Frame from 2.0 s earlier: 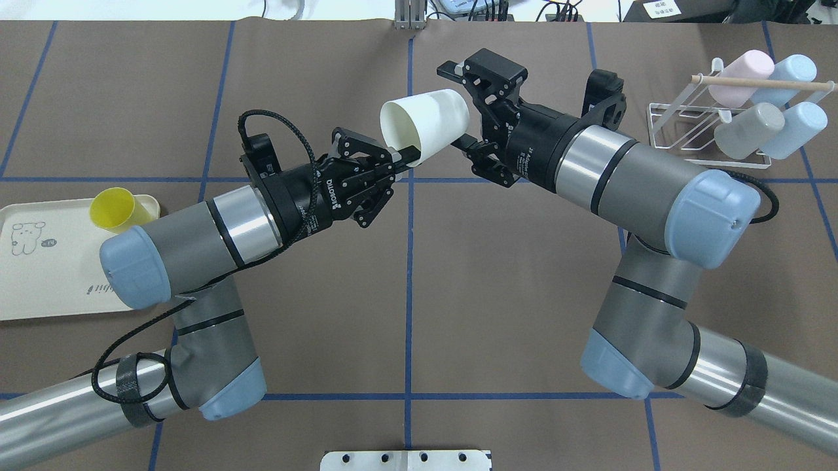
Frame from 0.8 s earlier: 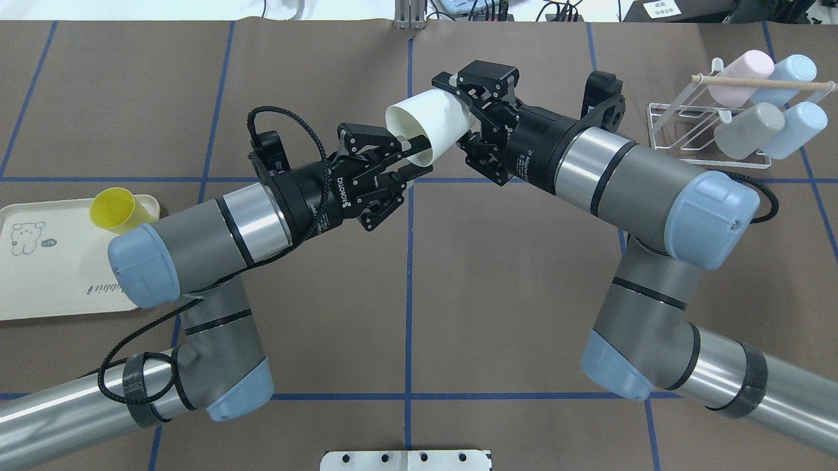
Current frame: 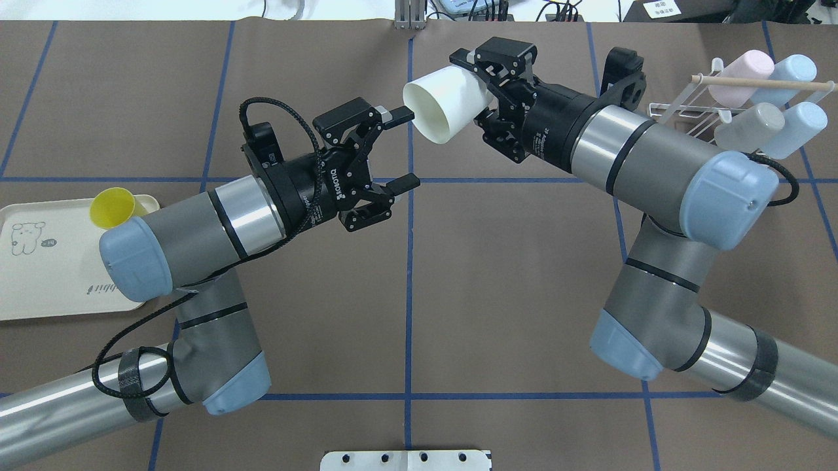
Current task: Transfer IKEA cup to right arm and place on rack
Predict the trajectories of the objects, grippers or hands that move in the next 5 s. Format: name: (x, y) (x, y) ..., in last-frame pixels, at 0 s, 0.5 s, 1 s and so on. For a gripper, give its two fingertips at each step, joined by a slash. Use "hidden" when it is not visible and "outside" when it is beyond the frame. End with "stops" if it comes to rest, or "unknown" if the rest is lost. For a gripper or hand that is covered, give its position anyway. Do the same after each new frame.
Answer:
white cup: (448, 102) (521, 59) (613, 49) (682, 48) hidden hidden hidden (726, 34) (723, 45) (716, 56) (710, 68)
robot's left gripper: (414, 170)/(410, 110) (392, 167)/(409, 121) (361, 166)/(399, 131) (326, 172)/(376, 147) (322, 174)/(372, 151) stops
robot's right gripper: (472, 45)/(479, 87) (525, 17)/(544, 50) (609, 3)/(643, 25) (700, 18)/(741, 32) outside/(793, 6) outside outside/(770, 5) (726, 6)/(764, 16) (722, 18)/(759, 28) (715, 27)/(753, 36) (712, 35)/(760, 45)

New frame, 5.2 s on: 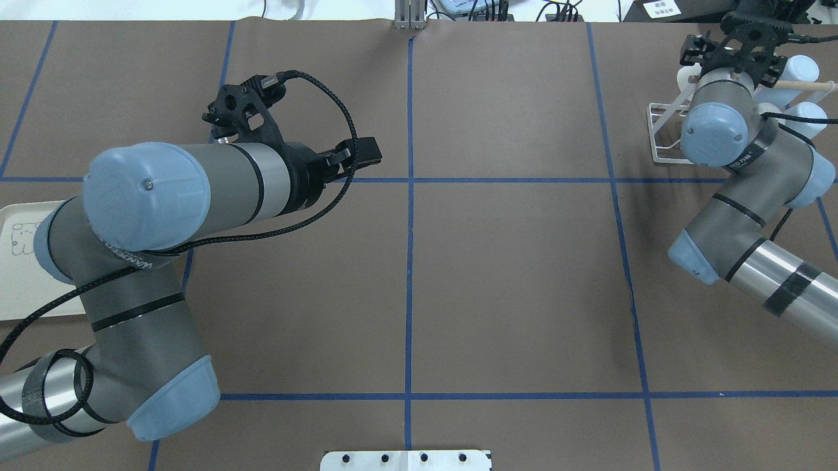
robot's left gripper: (325, 180)/(375, 157) (325, 179)/(376, 155) (299, 157)/(352, 134) (221, 123)/(281, 112) (138, 116)/(201, 120) (80, 137)/(136, 147) (64, 172)/(112, 183) (59, 186)/(106, 195) (61, 191)/(106, 200) (75, 201)/(116, 209) (90, 209)/(112, 214)
robot's right gripper: (707, 33)/(761, 45) (706, 13)/(762, 24) outside outside/(766, 3) (636, 23)/(683, 54) (575, 53)/(609, 99) (553, 71)/(584, 118) (545, 76)/(576, 122) stops

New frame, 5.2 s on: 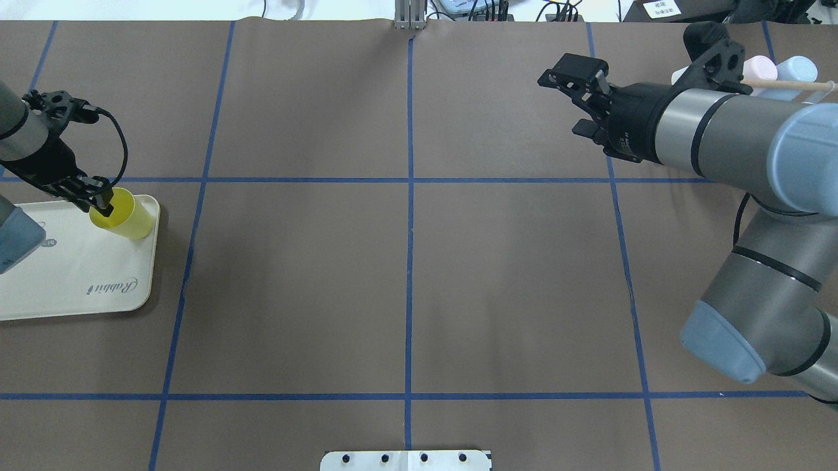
yellow cup: (122, 213) (118, 209) (114, 171) (147, 107) (205, 90) (260, 81) (281, 72) (308, 80) (336, 91) (364, 102) (379, 113)
robot's left gripper: (92, 210)/(111, 214) (101, 210)/(103, 211) (68, 174)/(70, 174) (113, 114)/(114, 113) (190, 106)/(190, 105) (247, 104)/(248, 102) (270, 99)/(270, 97) (299, 103)/(298, 101) (335, 126)/(335, 125) (356, 131)/(356, 129) (374, 146)/(374, 145)
robot's right gripper: (543, 80)/(575, 124) (543, 81)/(575, 125) (541, 79)/(571, 123) (535, 81)/(563, 125) (501, 92)/(525, 139) (437, 93)/(456, 147) (415, 88)/(429, 146) (406, 78)/(421, 136) (401, 73)/(415, 131) stops

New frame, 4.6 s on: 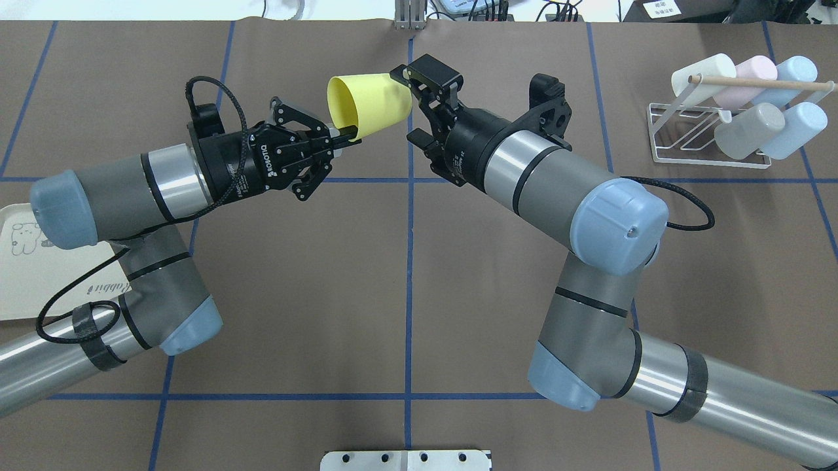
yellow cup: (371, 105) (382, 115) (386, 115) (388, 116) (390, 118) (390, 119) (393, 114) (419, 106) (502, 97) (585, 89) (671, 103)
robot's left gripper: (360, 133)/(360, 132) (375, 148)/(375, 146) (378, 147)/(378, 146) (383, 148)/(382, 146) (389, 150)/(389, 149) (390, 151)/(388, 142) (384, 172)/(375, 120) (378, 176)/(369, 116) (367, 183)/(379, 140) (341, 190)/(378, 165) (306, 189)/(354, 176)
robot's right gripper: (397, 74)/(412, 132) (398, 74)/(413, 131) (398, 74)/(413, 131) (397, 74)/(412, 132) (397, 75)/(412, 131) (396, 81)/(407, 123) (399, 76)/(410, 118) (434, 69)/(448, 106) (503, 71)/(530, 95) (578, 66)/(617, 79) (659, 76)/(704, 80)

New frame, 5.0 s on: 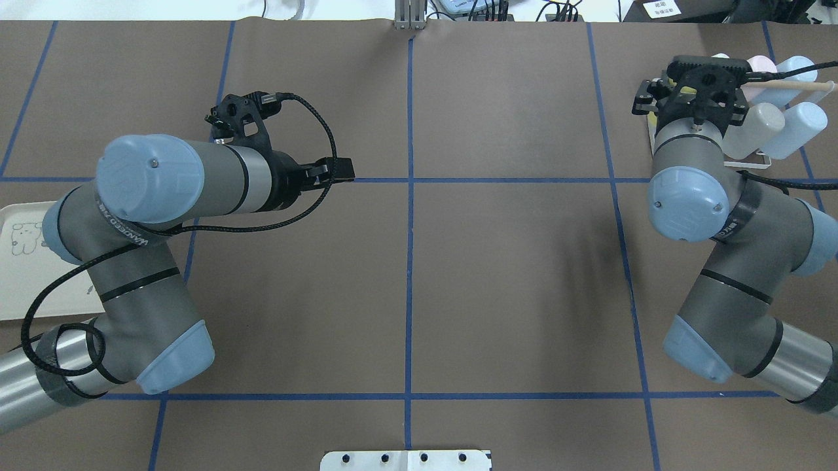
yellow cup: (678, 105) (711, 100) (722, 95) (724, 95) (724, 97) (722, 103) (720, 110) (717, 115) (710, 123) stops
robot's left gripper: (303, 189)/(351, 176) (285, 188)/(337, 178) (284, 189)/(336, 179) (284, 190)/(336, 180) (285, 190)/(336, 180) (284, 191)/(336, 181) (285, 192)/(337, 182) (285, 192)/(337, 182) (286, 191)/(337, 182) (285, 191)/(337, 181) (277, 183)/(330, 175)
robot's right gripper: (665, 76)/(710, 80) (706, 70)/(753, 72) (715, 63)/(761, 63) (717, 61)/(764, 61) (718, 64)/(764, 64) (717, 69)/(763, 69) (713, 76)/(758, 76) (709, 82)/(753, 82) (704, 85)/(751, 83) (692, 83)/(752, 81) (723, 62)/(788, 55)

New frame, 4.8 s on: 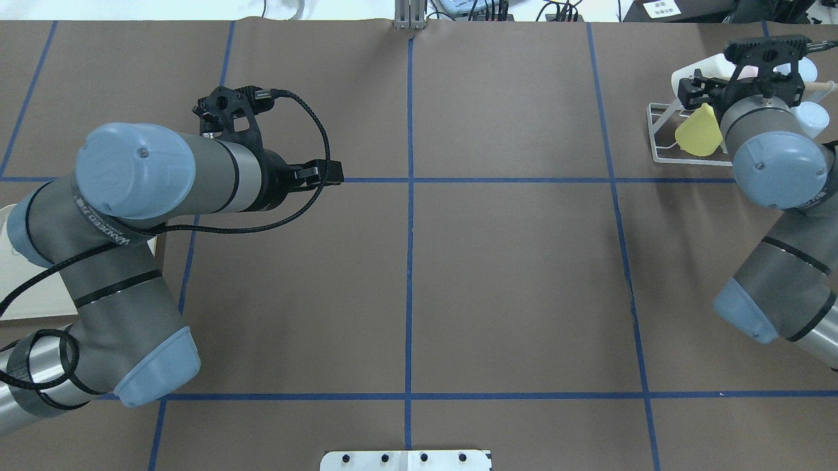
robot's left gripper: (284, 188)/(336, 179) (248, 169)/(304, 167) (166, 124)/(227, 135) (58, 92)/(119, 109) outside/(15, 105) outside outside outside outside stops
robot's right gripper: (699, 74)/(762, 70) (775, 50)/outside outside outside outside outside outside outside outside outside outside

